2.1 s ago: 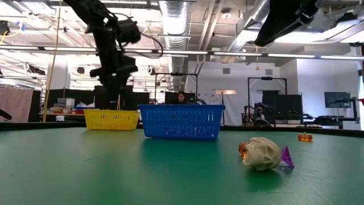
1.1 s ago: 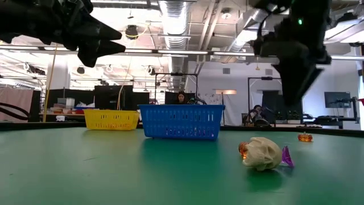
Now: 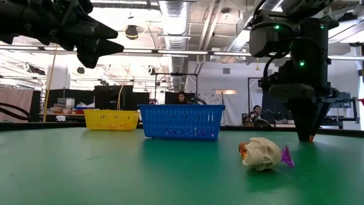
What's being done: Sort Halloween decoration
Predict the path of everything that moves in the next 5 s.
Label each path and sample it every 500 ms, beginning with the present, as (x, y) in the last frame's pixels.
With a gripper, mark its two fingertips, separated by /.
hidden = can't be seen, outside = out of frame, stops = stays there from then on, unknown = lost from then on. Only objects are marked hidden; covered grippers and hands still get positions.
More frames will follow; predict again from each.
orange translucent mini pumpkin: (305, 137) (256, 101) (195, 66) (140, 66) (121, 83) hidden hidden hidden hidden hidden hidden
robot's left gripper: (124, 47)/(118, 35) (124, 47)/(118, 35) (124, 47)/(118, 34) (119, 46)/(115, 35) (108, 49)/(103, 39) (106, 56)/(101, 48) (96, 73)/(90, 62) outside outside outside outside
robot's right gripper: (305, 143)/(311, 141) (280, 121)/(285, 122) (186, 53)/(192, 61) (130, 60)/(135, 65) (113, 88)/(121, 94) (143, 77)/(152, 82) (201, 59)/(207, 62) (226, 30)/(225, 44) (231, 22)/(226, 37) stops

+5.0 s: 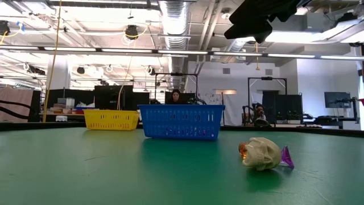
small green decoration: hidden hidden hidden hidden (78, 52) (259, 49) hidden hidden hidden hidden hidden
robot's left gripper: outside outside outside outside (6, 59)/outside (256, 33)/(261, 17) outside outside outside (327, 40)/(343, 29) (238, 19)/(238, 12)
robot's right gripper: (233, 20)/(227, 36) (233, 20)/(227, 36) (233, 20)/(227, 36) (233, 21)/(228, 37) (234, 23)/(228, 38) (255, 2)/(250, 17) (273, 7)/(271, 17) (273, 6)/(272, 15) (271, 4)/(271, 13) (270, 4)/(270, 14) (264, 10)/(265, 18)

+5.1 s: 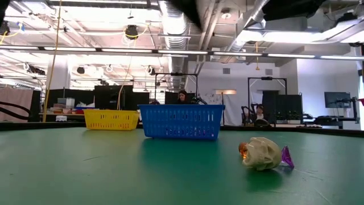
robot's left gripper: (212, 27)/(211, 22) (125, 37)/(128, 34) (170, 95)/(177, 91) (189, 120)/(196, 120) (186, 128)/(193, 130) (180, 130)/(186, 132) (182, 131)/(188, 132) (184, 131)/(187, 132) (165, 107)/(167, 107) (116, 102)/(118, 103) (116, 98)/(121, 100)
robot's right gripper: (264, 10)/(265, 18) (260, 16)/(262, 23) (264, 33)/(266, 37) (277, 58)/(282, 59) (277, 58)/(282, 59) (277, 58)/(282, 59) (277, 58)/(282, 59) (277, 58)/(282, 59) (277, 58)/(282, 58) (273, 55)/(278, 56) (253, 42)/(252, 49)

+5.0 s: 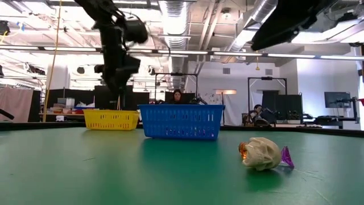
purple translucent decoration: (286, 158) (286, 158) (286, 158) (286, 158) (285, 157) (241, 27) (180, 87) hidden hidden hidden hidden
robot's left gripper: (116, 98)/(121, 100) (145, 46)/(145, 36) (137, 25)/(133, 14) (136, 28)/(131, 16) (136, 28)/(131, 17) (135, 33)/(130, 23) (135, 36)/(129, 26) (131, 51)/(125, 43) (167, 91)/(171, 87) (172, 126)/(181, 125) (169, 134)/(178, 134)
robot's right gripper: (253, 42)/(252, 49) (268, 91)/(248, 99) (289, 154)/(244, 143) (314, 176)/(280, 165) (297, 167)/(283, 163) (246, 43)/(245, 43) (184, 84)/(184, 84) (206, 81)/(206, 82) (230, 39)/(228, 45) (256, 52)/(252, 58) (260, 56)/(255, 61)

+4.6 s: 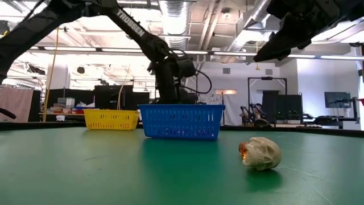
robot's left gripper: (171, 132)/(180, 131) (167, 135)/(176, 135) (165, 135)/(169, 136) (164, 133)/(165, 133) (166, 98)/(166, 98) (164, 63)/(164, 63) (159, 103)/(161, 103) (153, 123)/(159, 124) (152, 129)/(158, 130) (154, 129)/(160, 130) (149, 135)/(150, 136)

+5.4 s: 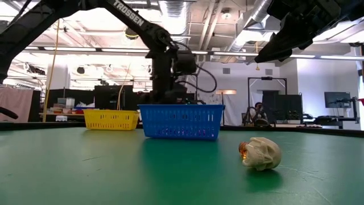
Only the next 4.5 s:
robot's left gripper: (162, 127)/(162, 127) (180, 81)/(180, 81) (186, 98)/(186, 98) (181, 91)/(182, 91) (150, 60)/(152, 54) (128, 43)/(127, 38) (121, 43)/(117, 38) stops
robot's right gripper: (259, 55)/(255, 61) (258, 54)/(254, 60) (243, 51)/(241, 59) (234, 51)/(234, 60) (204, 83)/(210, 89) (190, 105)/(200, 108) (186, 125)/(196, 127) (186, 131)/(197, 131) (191, 125)/(195, 125) (213, 60)/(213, 61)

